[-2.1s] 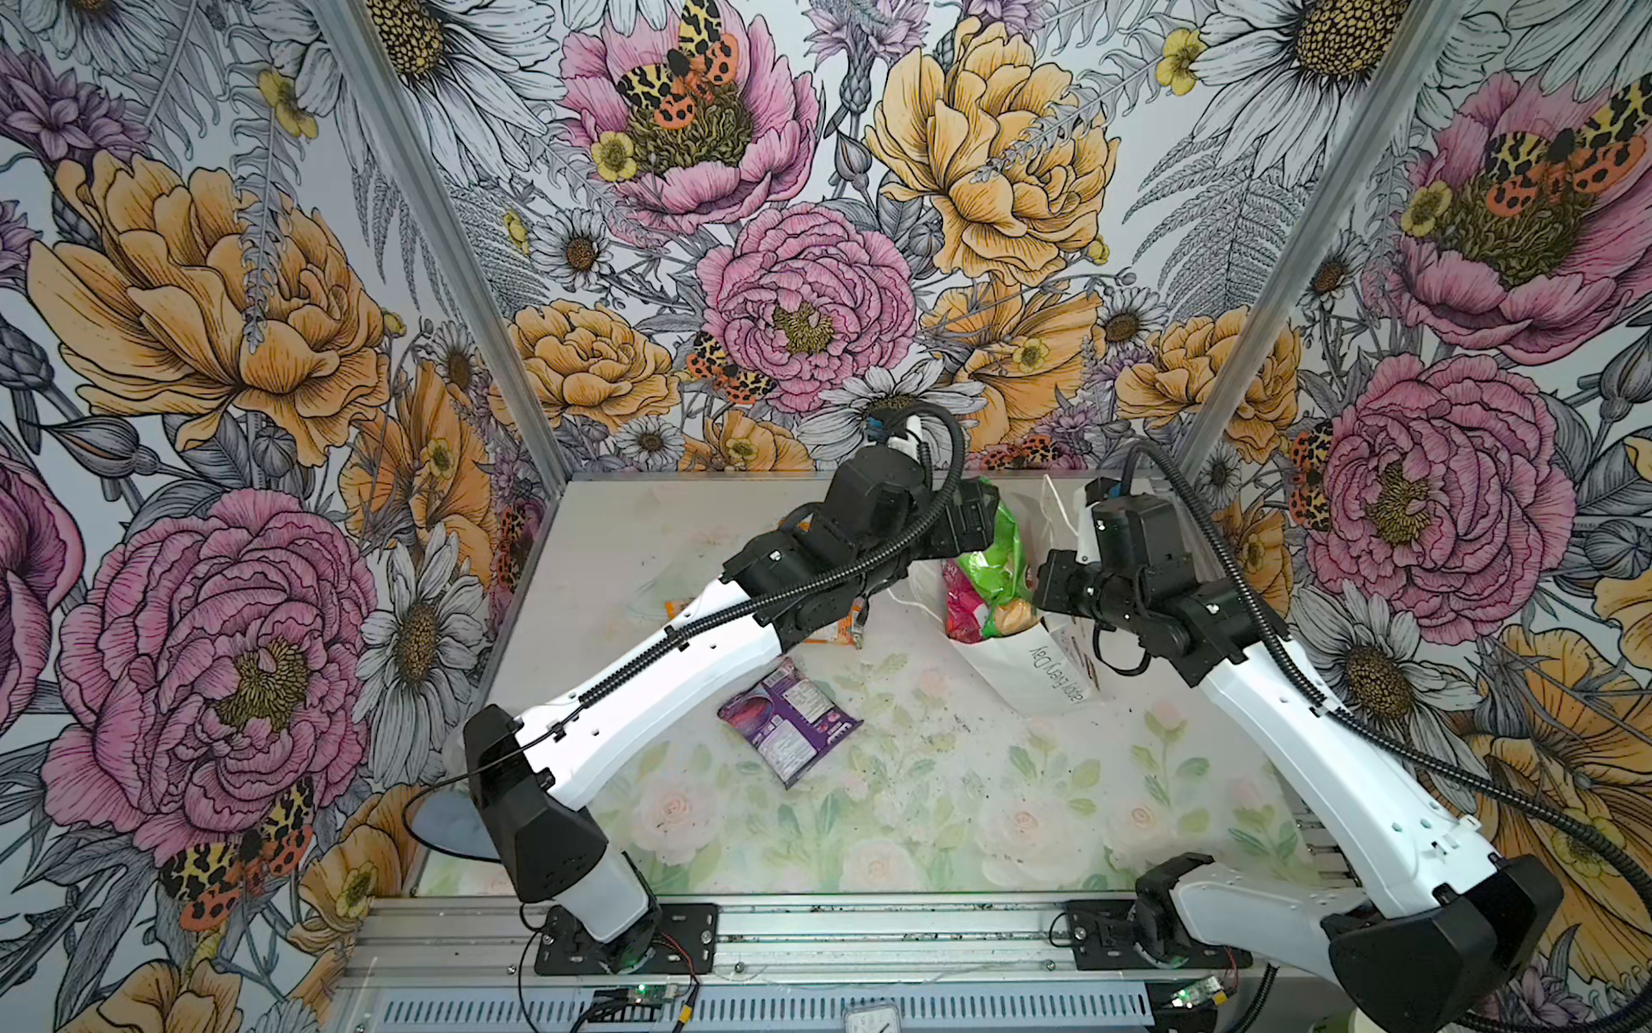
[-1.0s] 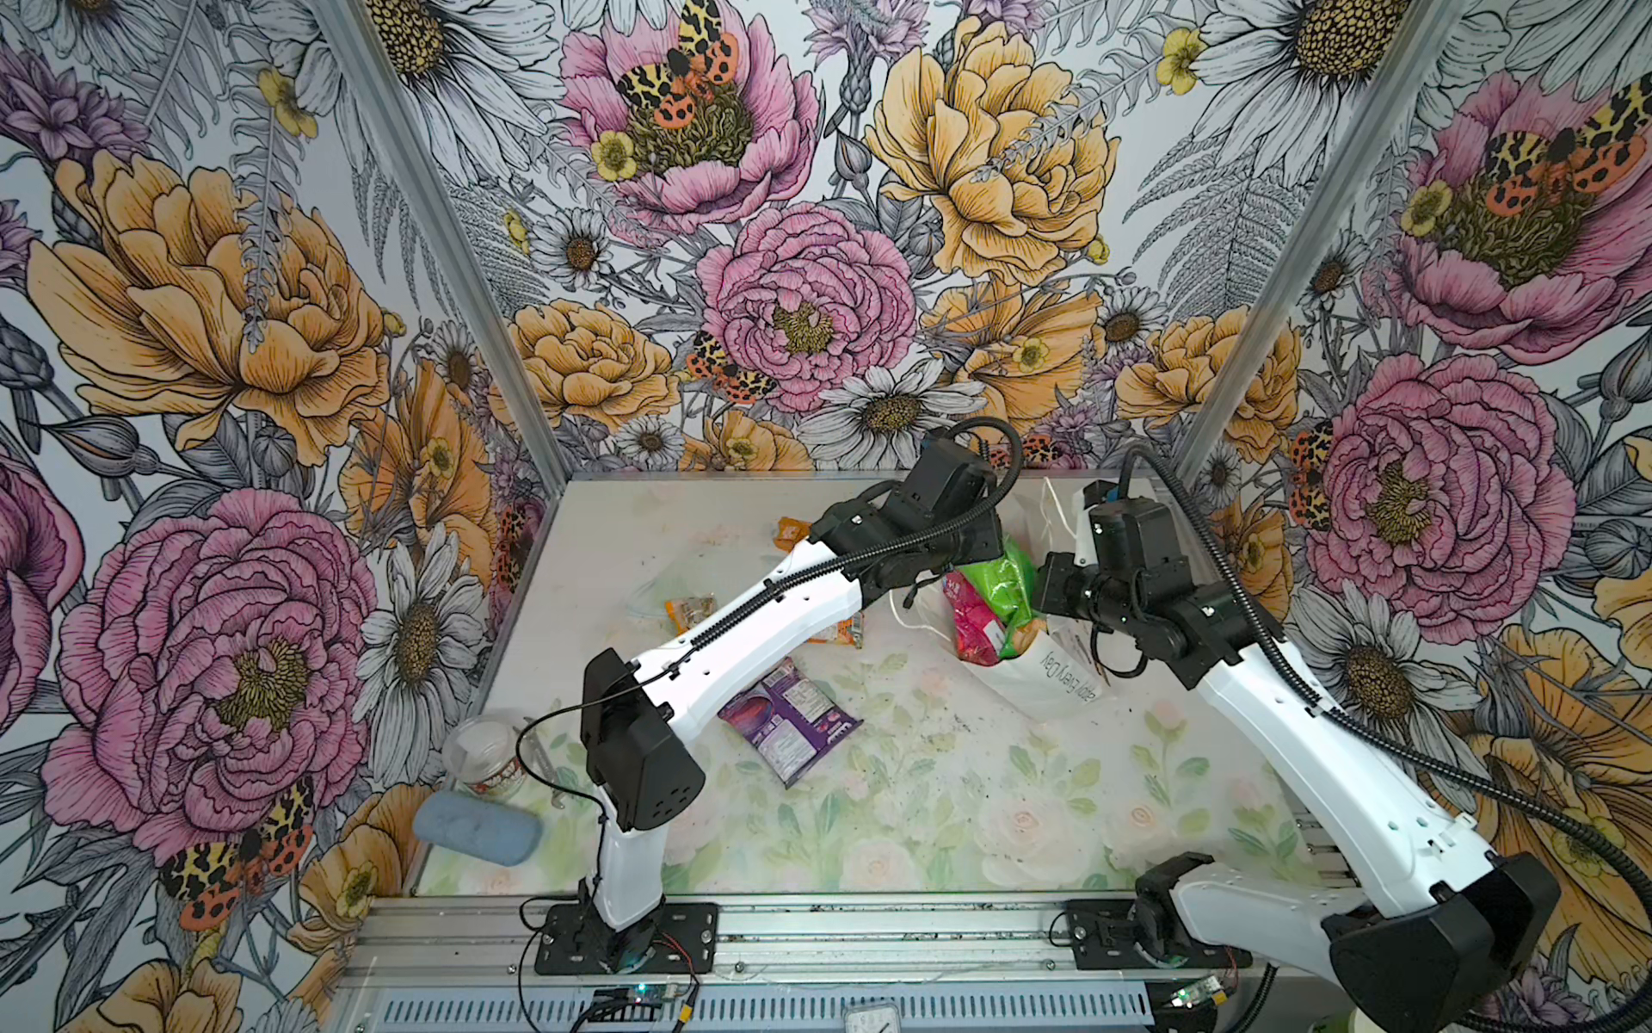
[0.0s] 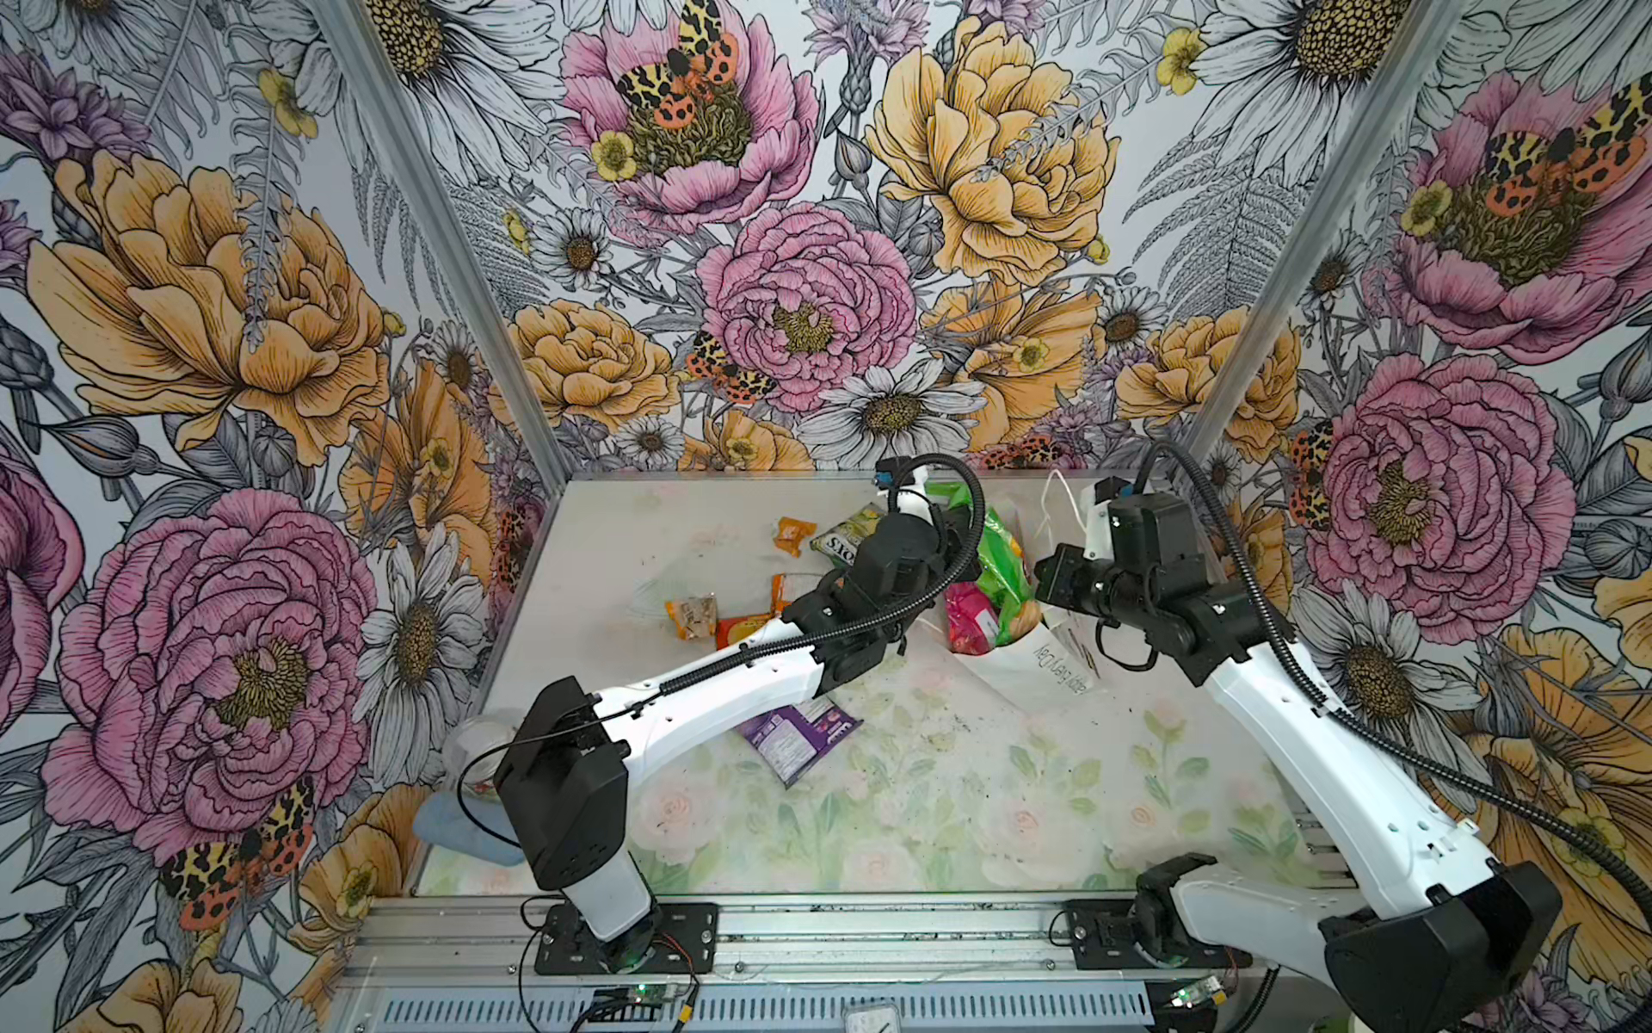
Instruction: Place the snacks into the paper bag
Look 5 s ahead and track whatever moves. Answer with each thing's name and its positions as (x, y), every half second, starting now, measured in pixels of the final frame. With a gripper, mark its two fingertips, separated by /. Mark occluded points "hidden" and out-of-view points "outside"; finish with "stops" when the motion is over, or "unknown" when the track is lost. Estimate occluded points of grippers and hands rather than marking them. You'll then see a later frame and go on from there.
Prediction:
bright green chip bag: (989, 555) (986, 550) (984, 547) (1003, 568) (1012, 593) (1017, 602) (1009, 597) (1003, 587) (1020, 582) stops
left gripper: (953, 501)/(945, 514) (947, 493)/(939, 506) (958, 496)/(949, 508) (990, 535)/(980, 546) (1008, 571)/(1001, 584) (1026, 586)/(1019, 601) (1006, 577)/(1001, 607) (944, 551)/(941, 598) (800, 524)/(796, 571) (783, 575)/(771, 613) (810, 573)/(792, 607)

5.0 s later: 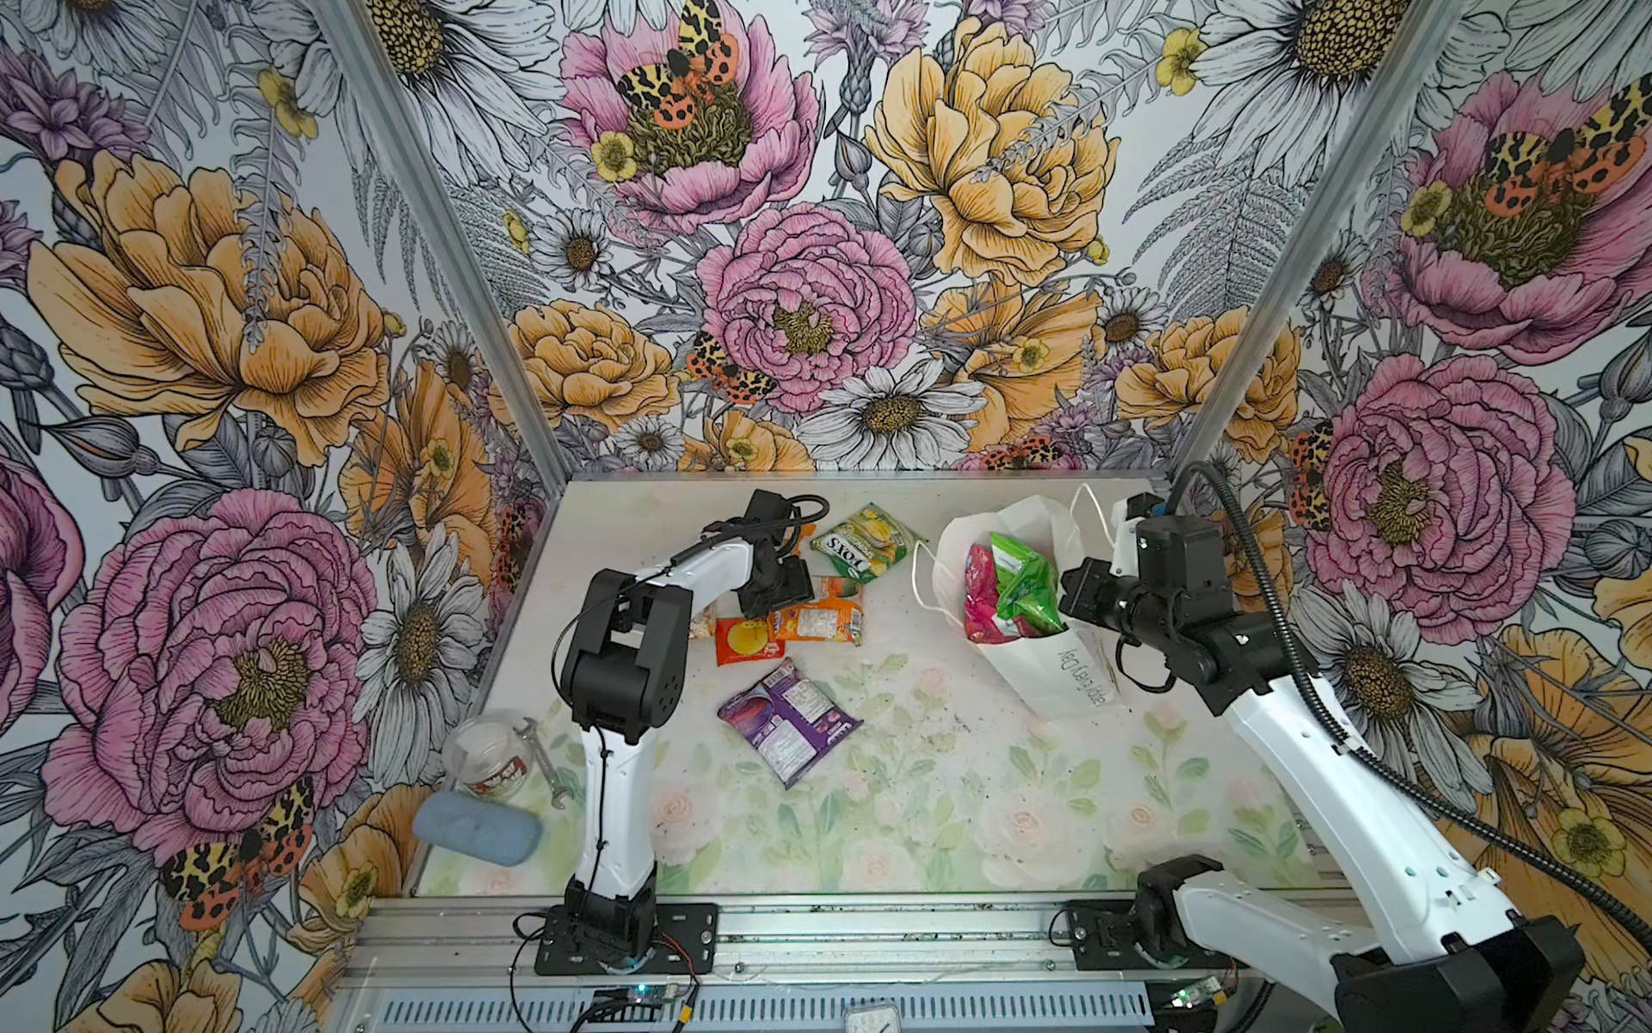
orange and white snack bag: (818, 609) (812, 623) (805, 618) (815, 557) (892, 503) (967, 545) (995, 566) (1006, 576) (1018, 585) (1020, 606) (1015, 605)
left gripper: (810, 573)/(792, 607) (809, 588)/(795, 610) (802, 586)/(793, 600) (802, 533)/(799, 549) (873, 487)/(870, 505) (955, 518)/(952, 533) (990, 533)/(985, 548) (1014, 546)/(1006, 560) (1037, 559)/(1027, 572) (1038, 574)/(1017, 596) (1018, 540)/(1001, 577)

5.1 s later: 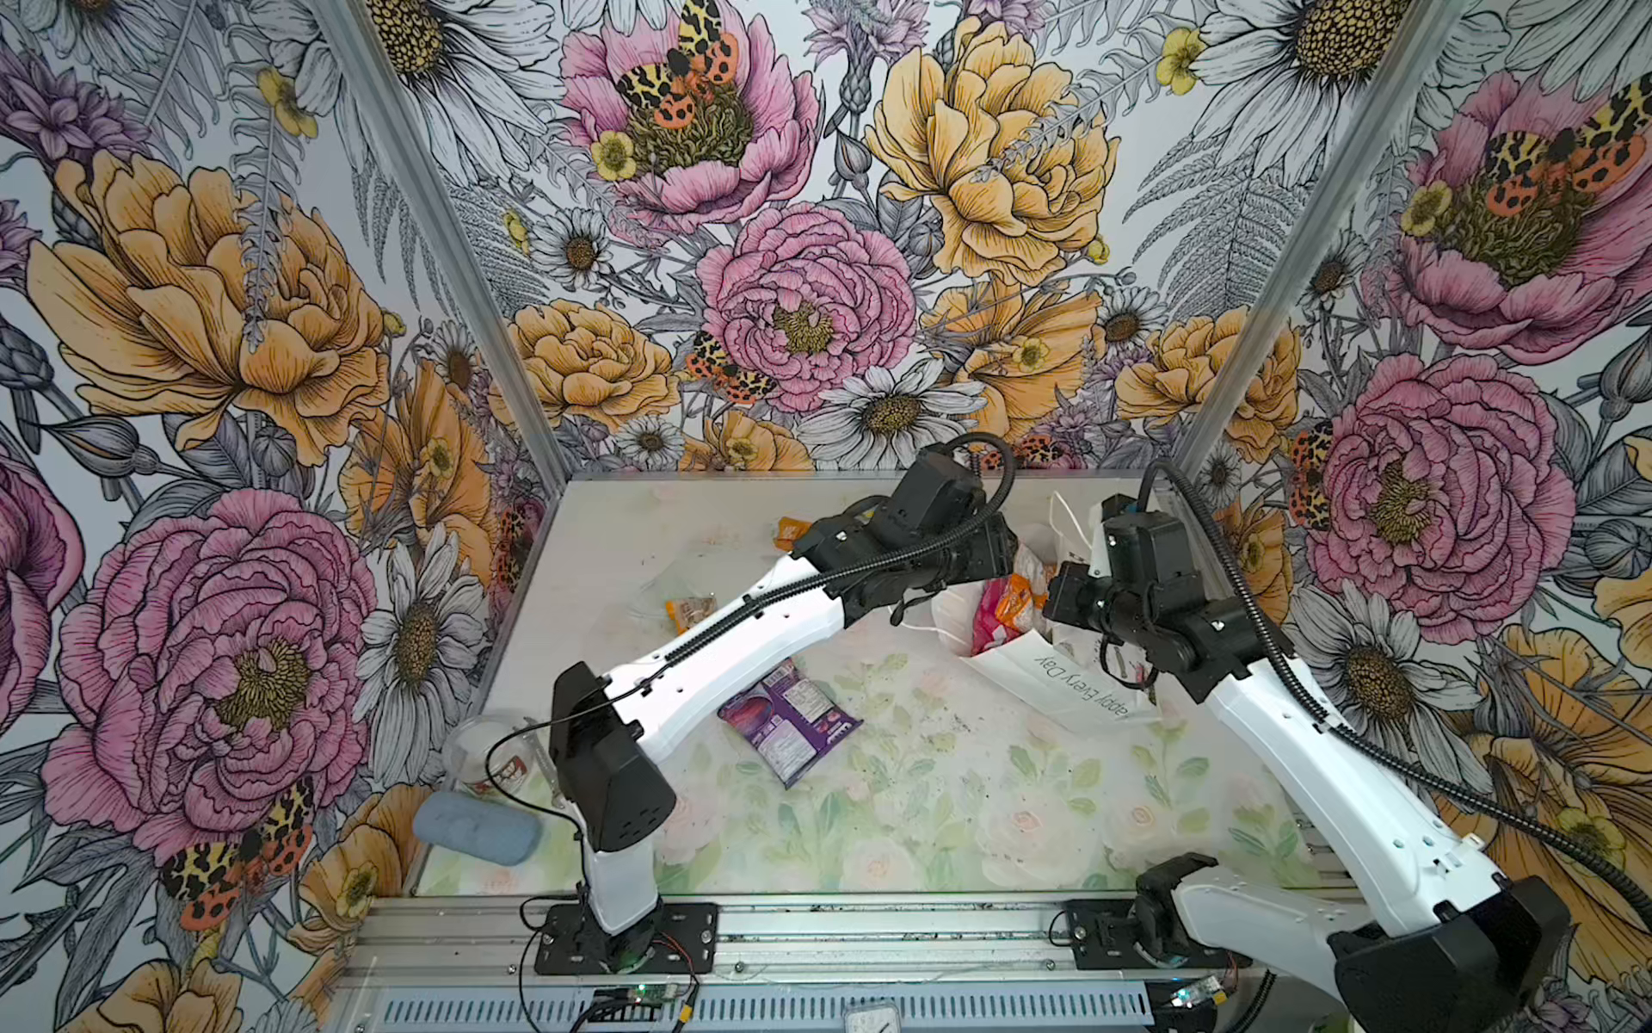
white paper bag: (1040, 628) (972, 590) (989, 589) (1012, 594) (1012, 594) (1012, 594) (1011, 594) (1005, 594) (975, 594) stops
pink snack bag: (991, 615) (932, 577) (950, 562) (978, 560) (978, 560) (978, 560) (978, 561) (972, 564) (942, 568) (931, 573) (929, 578)
orange and white snack bag: (1014, 604) (978, 558) (992, 550) (1020, 553) (1020, 553) (1020, 553) (1019, 553) (1013, 553) (985, 553) (973, 559) (968, 565)
yellow-green candy bag: hidden (865, 542) (865, 542) (867, 542) (871, 542) (874, 545) (868, 553) (839, 552) (798, 490) (838, 456) (933, 493)
left gripper: (1014, 535)/(999, 573) (795, 502)/(794, 553) (726, 563)/(732, 603) (795, 568)/(790, 602) (849, 543)/(831, 573) (855, 542)/(840, 566) (855, 545)/(845, 558) (842, 532)/(832, 544) (788, 476)/(783, 494) (825, 446)/(821, 466) (925, 464)/(918, 482)
right gripper: (1045, 589)/(1045, 602) (1020, 566)/(1020, 579) (1039, 568)/(1039, 581) (1058, 582)/(1058, 595) (1058, 584)/(1058, 597) (1058, 584)/(1058, 597) (1058, 584)/(1058, 597) (1054, 583)/(1054, 596) (1024, 576)/(1024, 589) (1012, 573)/(1012, 586) (1007, 573)/(1007, 586)

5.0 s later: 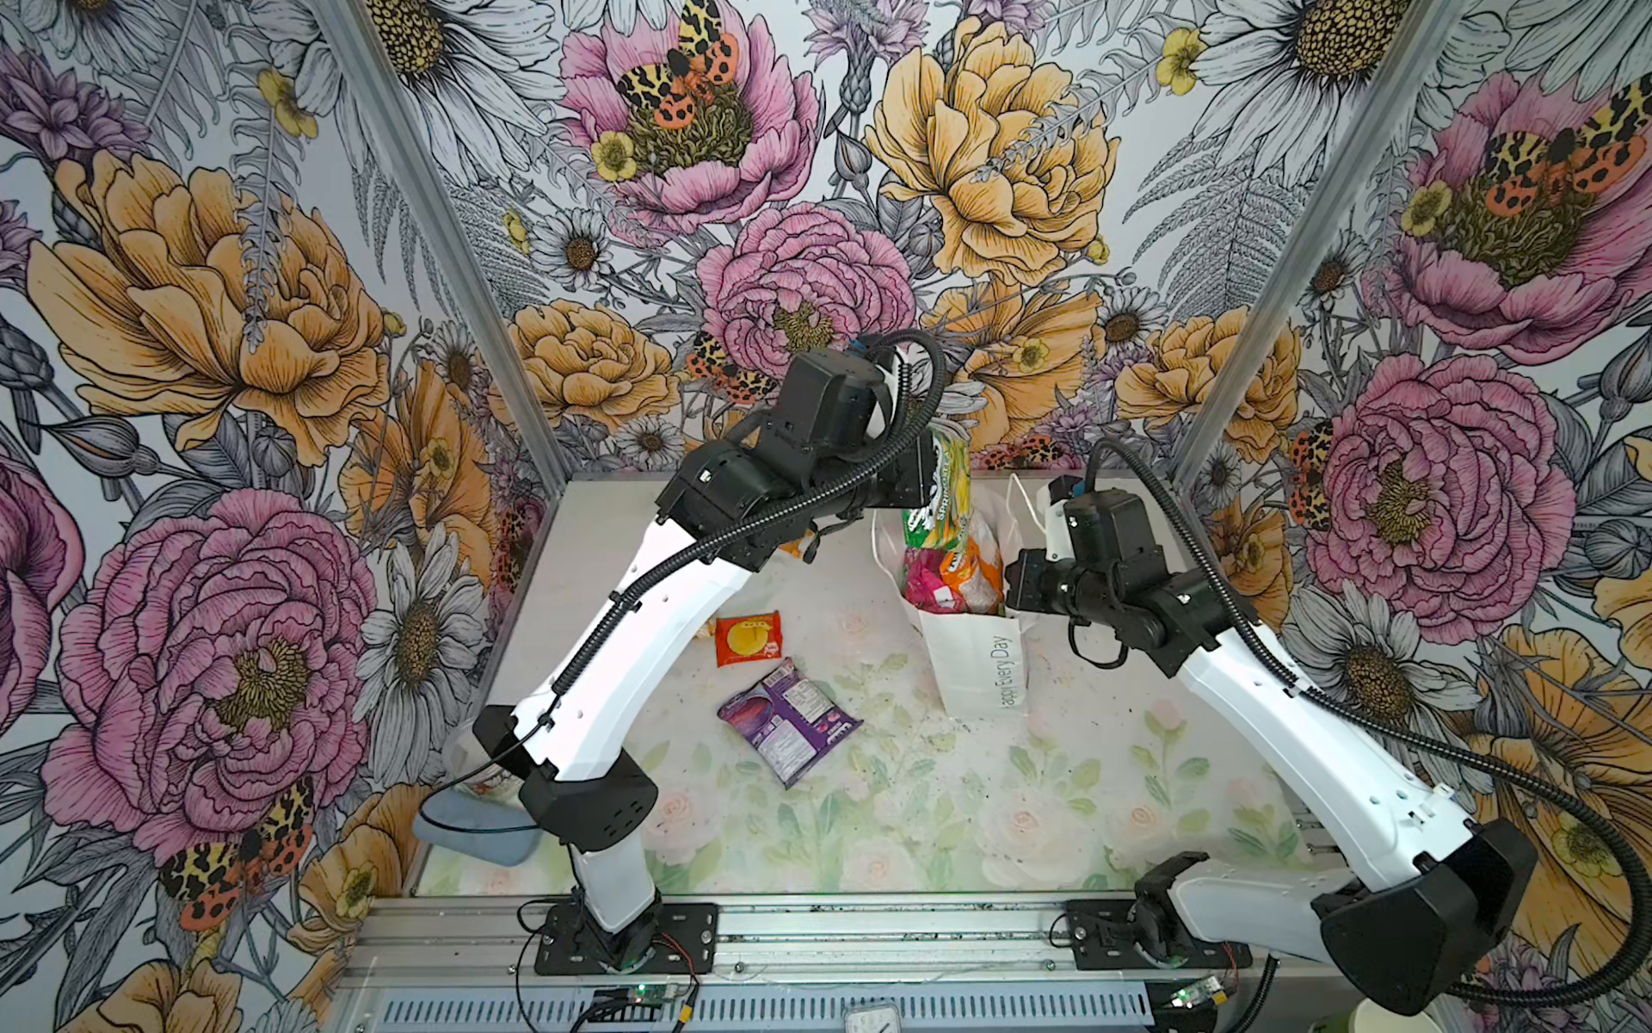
white paper bag: (965, 594) (968, 595) (971, 597) (971, 597) (972, 597) (977, 597) (985, 597) (994, 599) stops
yellow-green candy bag: (939, 496) (964, 544) (976, 575) (977, 583) (979, 588) (985, 584) (1000, 573) (1007, 573) stops
purple snack bag: (787, 721) (787, 721) (787, 721) (787, 721) (787, 721) (787, 721) (787, 721) (787, 721) (787, 721) (804, 728) (828, 744)
left gripper: (932, 465)/(924, 483) (965, 510)/(956, 524) (989, 544)/(977, 554) (999, 556)/(985, 567) (1008, 565)/(989, 578) (992, 543)/(965, 571) (879, 520)/(869, 568) (707, 604)/(707, 646) (748, 636)/(744, 676) (791, 659)/(782, 698) (820, 682)/(809, 723)
right gripper: (1007, 573)/(1007, 586) (1009, 573)/(1009, 586) (1013, 573)/(1013, 586) (1016, 574)/(1016, 587) (1018, 576)/(1018, 589) (1024, 580)/(1024, 593) (1031, 587)/(1031, 600) (1038, 591)/(1038, 604) stops

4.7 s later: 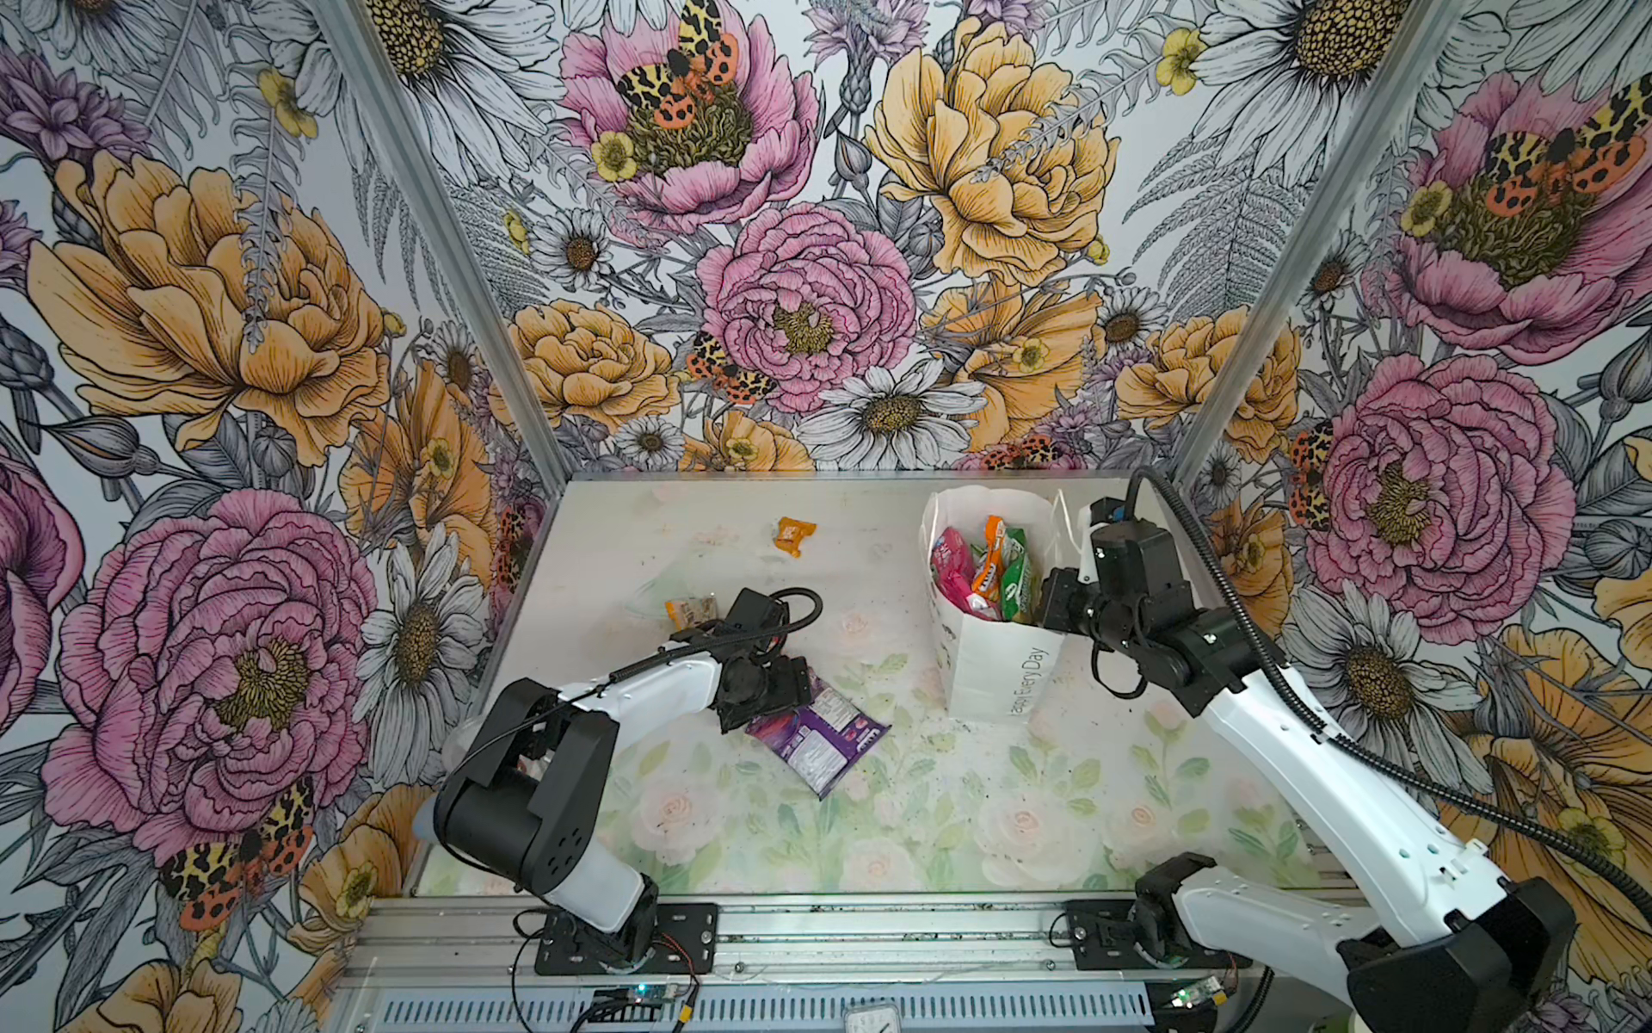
purple snack bag: (816, 733) (836, 752) (838, 748) (842, 749) (822, 699) (786, 611) (837, 509) (924, 482) (966, 521) (976, 554) (985, 578)
left gripper: (808, 671)/(795, 710) (829, 690)/(818, 731) (825, 714)/(805, 746) (822, 728)/(806, 745) (799, 682)/(791, 694) (763, 601)/(759, 615) (803, 502)/(799, 519) (888, 466)/(885, 484) (939, 500)/(935, 517) (961, 532)/(956, 548) (993, 560)/(984, 575)

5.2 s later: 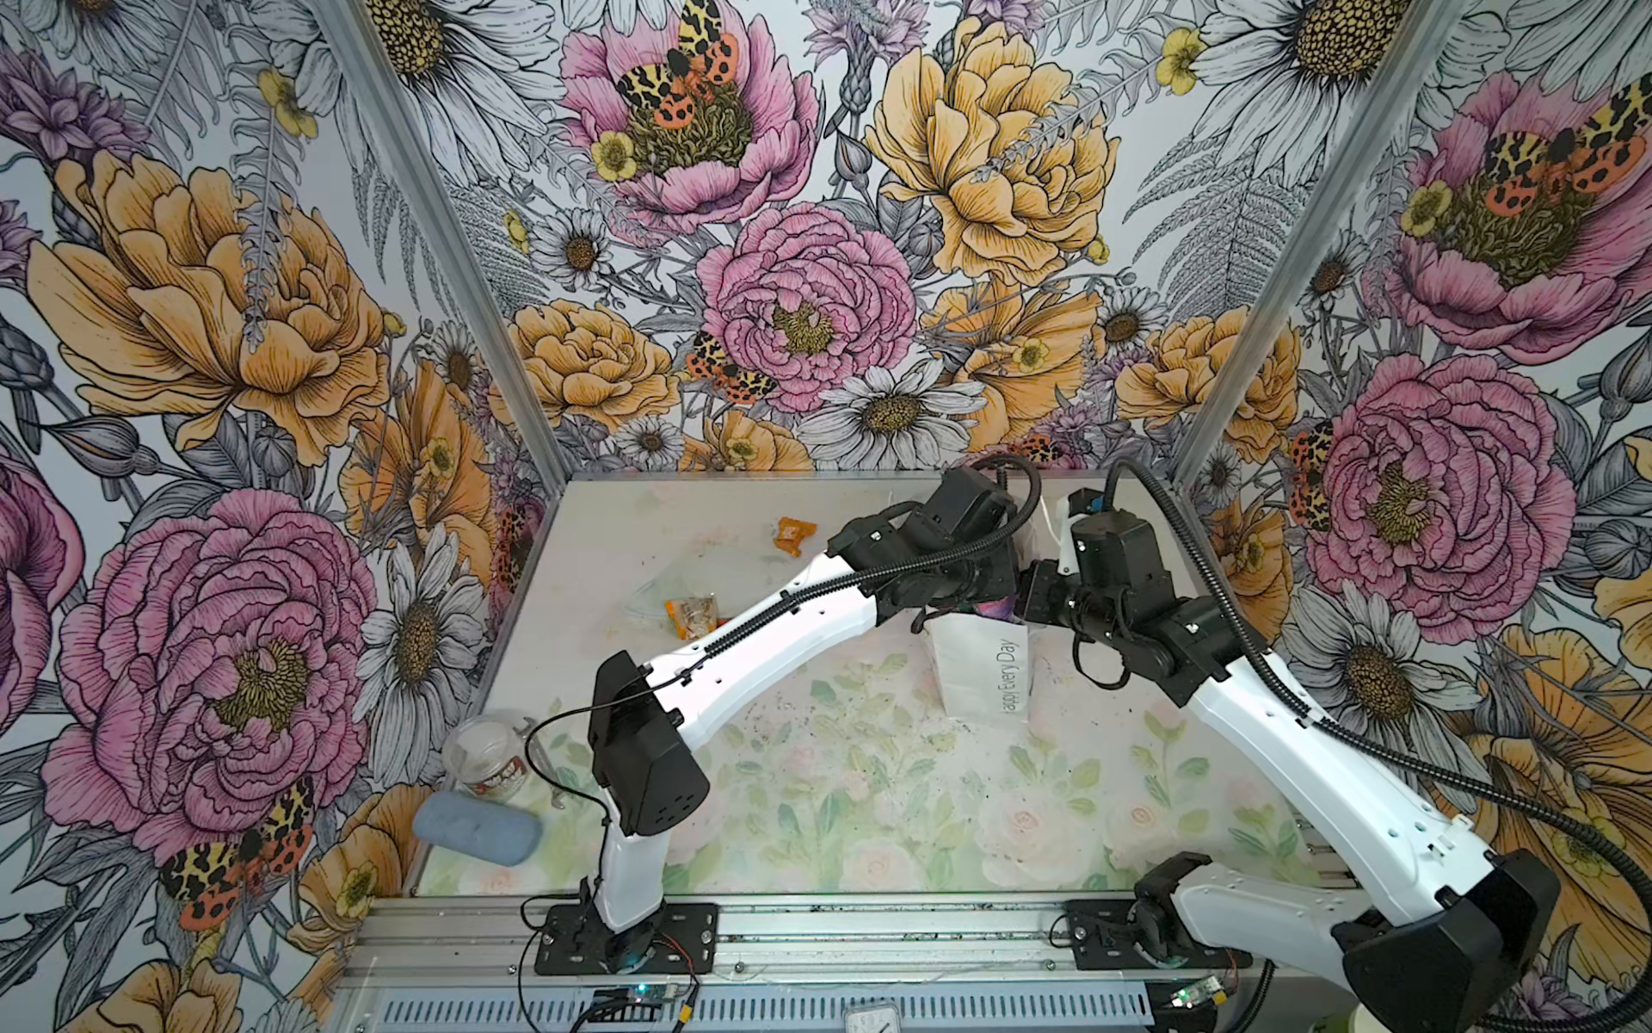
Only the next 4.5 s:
purple snack bag: (991, 589) (1002, 586) (1013, 583) (1023, 580) stops
left gripper: (1009, 573)/(999, 589) (1013, 547)/(999, 576) (1017, 522)/(999, 563) (977, 497)/(957, 554) (816, 530)/(794, 586) (708, 593)/(681, 629) (715, 604)/(681, 638) (705, 612)/(692, 625) (718, 591)/(707, 604) (754, 550)/(746, 566)
right gripper: (1020, 586)/(1020, 599) (1030, 588)/(1030, 601) (1040, 590)/(1040, 603) (1049, 591)/(1049, 604) stops

